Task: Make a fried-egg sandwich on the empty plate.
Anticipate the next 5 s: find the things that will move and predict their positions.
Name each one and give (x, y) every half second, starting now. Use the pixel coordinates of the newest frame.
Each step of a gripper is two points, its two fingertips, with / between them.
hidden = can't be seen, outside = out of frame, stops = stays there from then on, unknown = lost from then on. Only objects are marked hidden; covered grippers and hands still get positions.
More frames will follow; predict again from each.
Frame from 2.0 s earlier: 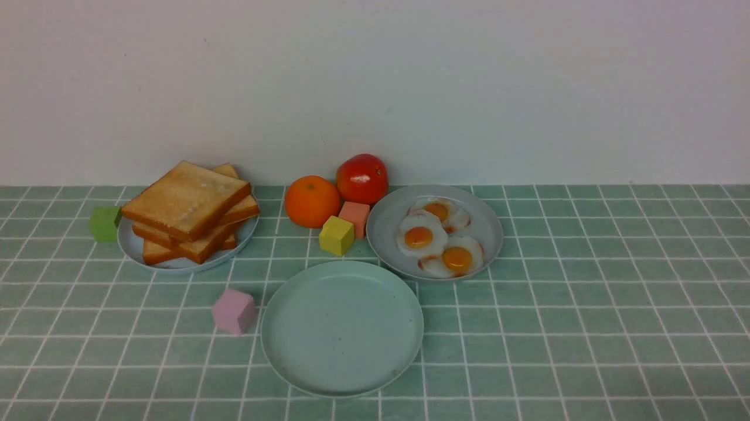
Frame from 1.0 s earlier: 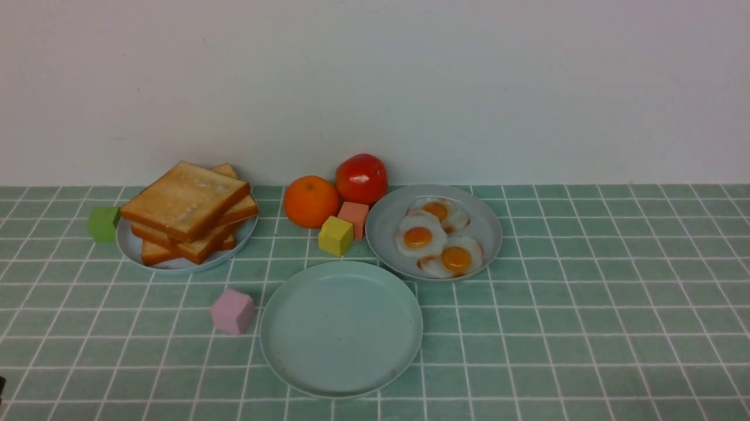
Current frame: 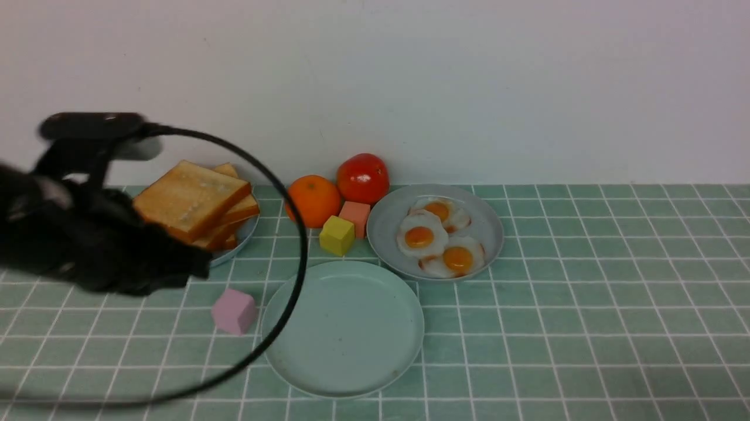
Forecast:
toast slice: (186, 199) (185, 200) (190, 191) (196, 180) (202, 169) (311, 283) (342, 323) stops
robot's left gripper: (180, 274)/(180, 274) (205, 194)/(205, 194) (191, 199)/(208, 208) (189, 213)/(212, 228) (197, 188)/(208, 195) (331, 319)/(339, 330) (338, 327)/(354, 348) (320, 202)/(354, 220) (140, 282)/(140, 282) (122, 275)/(122, 275) (123, 281)/(123, 281)
robot's right gripper: outside outside outside outside outside outside outside (605, 294)/(643, 289) (465, 226)/(491, 229) (429, 224)/(452, 229) (426, 225)/(448, 231)

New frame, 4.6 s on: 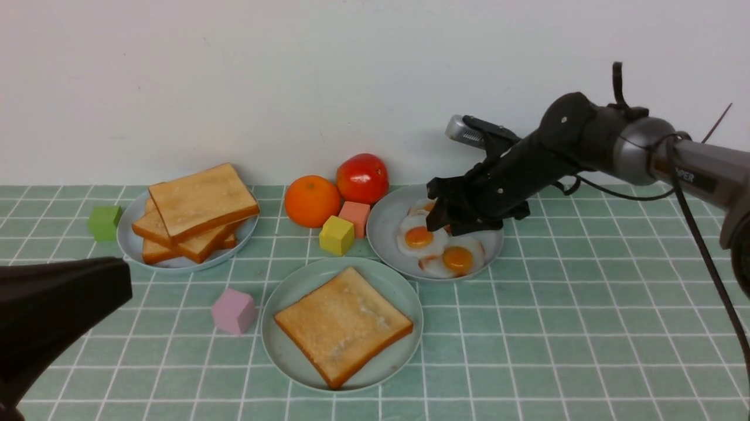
fried egg: (421, 236) (418, 236) (414, 236) (410, 230) (376, 253) (332, 306) (336, 313) stops
robot's left gripper: (122, 277)/(122, 277) (123, 281)/(123, 281) (123, 285)/(123, 285) (118, 302)/(118, 302) (90, 329)/(91, 330) (87, 333)/(88, 334) (85, 336)/(88, 338) (187, 312)/(187, 312) (190, 214)/(193, 214) (170, 197)/(193, 219) (166, 198)/(190, 220)
robot's right gripper: (429, 224)/(451, 228) (425, 225)/(447, 230) (424, 226)/(442, 232) (431, 208)/(436, 209) (383, 266)/(388, 267) (348, 289)/(353, 291) (359, 306)/(386, 311) (496, 231)/(497, 231) (698, 275)/(700, 274) (709, 277)/(711, 276) (704, 278)/(707, 277)

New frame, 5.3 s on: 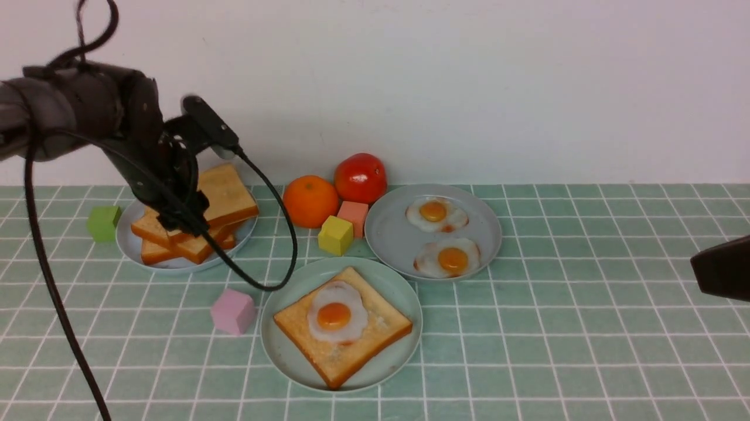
toast slice: (203, 201) (203, 201) (202, 191) (298, 280) (340, 306) (345, 313) stops
robot's left gripper: (174, 202)/(193, 226) (184, 220)/(197, 237) (190, 204)/(196, 209) (295, 301)/(303, 308) (331, 330)/(337, 338) (337, 339)/(352, 355) (352, 299)/(381, 324) (184, 349)/(184, 349) outside outside outside
robot's right gripper: (702, 272)/(705, 271) (697, 273)/(701, 271) (699, 282)/(703, 279) (700, 285)/(705, 282) (702, 306)/(708, 302) (700, 310)/(707, 306) (713, 308)/(722, 303) outside outside outside outside

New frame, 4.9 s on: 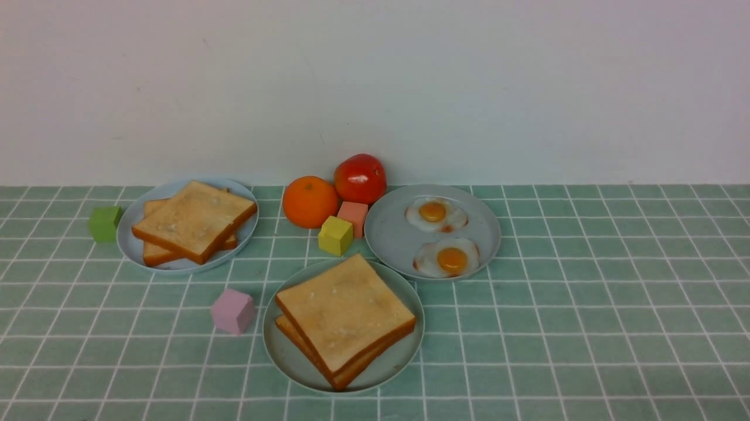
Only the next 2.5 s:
robot's left gripper: outside outside outside (47, 398)/(47, 398) outside outside

